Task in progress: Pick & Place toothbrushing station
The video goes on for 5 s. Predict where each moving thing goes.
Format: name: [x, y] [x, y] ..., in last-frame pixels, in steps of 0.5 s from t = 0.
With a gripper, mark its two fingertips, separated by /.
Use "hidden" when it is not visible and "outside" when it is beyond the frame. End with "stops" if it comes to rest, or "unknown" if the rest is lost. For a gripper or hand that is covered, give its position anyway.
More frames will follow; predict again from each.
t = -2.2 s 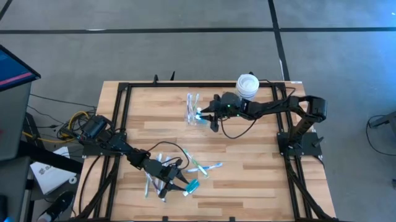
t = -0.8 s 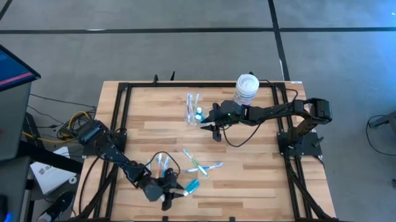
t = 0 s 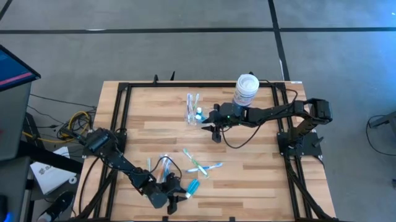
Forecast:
small blue mouthwash bottle: [192, 187] [195, 181] [196, 181] [196, 181] [199, 178] [201, 176] [201, 176] [201, 176] hidden hidden hidden
robot's left gripper: [186, 191]/[187, 197] [185, 186]/[186, 189] [185, 188]/[186, 192] [186, 186]/[188, 193] [190, 179]/[191, 184] stops
robot's right gripper: [202, 128]/[202, 123] [202, 128]/[202, 123] [202, 128]/[202, 123] [200, 151]/[199, 146] [202, 169]/[200, 164] [199, 177]/[197, 172] [196, 182]/[194, 176] [196, 181]/[194, 175] stops

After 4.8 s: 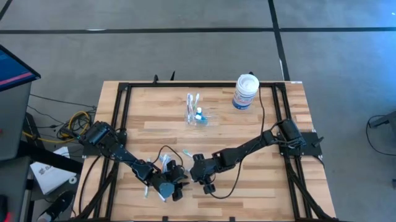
small blue mouthwash bottle: hidden hidden hidden hidden hidden hidden hidden [202, 157] [202, 145] [204, 128] [204, 118]
robot's right gripper: [195, 182]/[194, 177] [194, 182]/[192, 176] [194, 182]/[192, 177] [193, 182]/[192, 177] [194, 182]/[193, 178] [193, 181]/[192, 178] [190, 180]/[189, 176] [191, 168]/[190, 164] [191, 147]/[191, 143] [195, 127]/[195, 124] [197, 116]/[198, 112]

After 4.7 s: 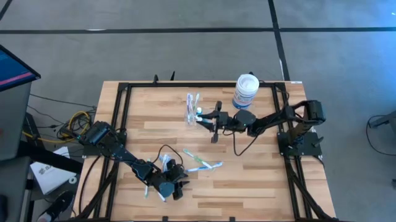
small blue mouthwash bottle: [204, 121] [203, 116] [202, 112] [201, 112] [201, 112] [202, 112] [202, 112] [203, 114] stops
robot's right gripper: [197, 121]/[197, 117] [197, 113]/[198, 110] [196, 108]/[196, 105] [195, 108]/[195, 105] [195, 107]/[196, 104] [195, 106]/[196, 103] [195, 107]/[196, 103] [195, 107]/[196, 103] [195, 108]/[196, 104] [194, 116]/[194, 112] [194, 134]/[194, 131]

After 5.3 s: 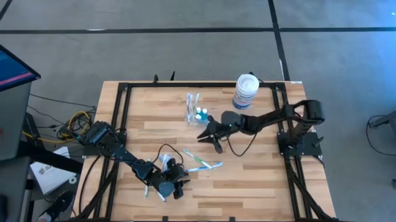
blue and white toothbrush: [205, 167] [205, 167] [205, 167] [205, 167] [205, 167] [205, 167] [205, 167] [205, 167] [205, 167] [207, 164] [211, 161]
robot's right gripper: [198, 141]/[197, 139] [196, 152]/[196, 150] [194, 154]/[194, 152] [193, 154]/[194, 152] [192, 156]/[192, 153] [191, 156]/[191, 153] [189, 157]/[189, 154] [190, 156]/[190, 153] [188, 156]/[189, 153] [191, 155]/[192, 153] [192, 153]/[192, 153]

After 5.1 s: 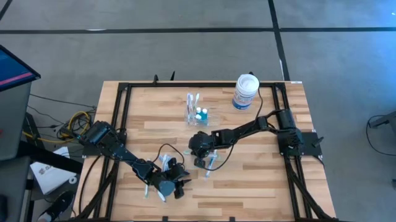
green and white toothbrush: [200, 154] [201, 144] [202, 133] [205, 123] [210, 113] [214, 104] [213, 104] [211, 107] stops
robot's right gripper: [191, 153]/[191, 153] [190, 145]/[190, 145] [193, 131]/[193, 131] [203, 122]/[203, 122] [210, 108]/[210, 108] [214, 99]/[214, 99] [214, 98]/[214, 98] [212, 101]/[212, 101] [213, 104]/[213, 104] [212, 110]/[212, 110] [215, 125]/[215, 125]

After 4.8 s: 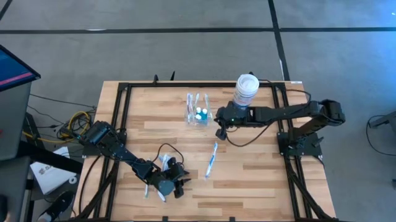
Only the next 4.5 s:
blue and white toothbrush: [212, 160] [212, 160] [212, 160] [212, 160] [212, 160] [214, 161] [206, 149] [201, 140] [195, 136] [189, 132]
robot's left gripper: [189, 174]/[191, 179] [197, 172]/[199, 177] [206, 173]/[208, 178] [207, 173]/[208, 178] [206, 173]/[207, 176] [206, 173]/[206, 173] [199, 161]/[199, 161] [195, 150]/[195, 150] [183, 139]/[183, 139] [180, 142]/[180, 142]
robot's right gripper: [214, 120]/[214, 120] [215, 127]/[215, 127] [214, 128]/[216, 125] [214, 128]/[216, 125] [214, 128]/[215, 125] [214, 128]/[216, 125] [213, 128]/[215, 125] [210, 128]/[212, 125] [202, 128]/[203, 124] [198, 128]/[199, 125]

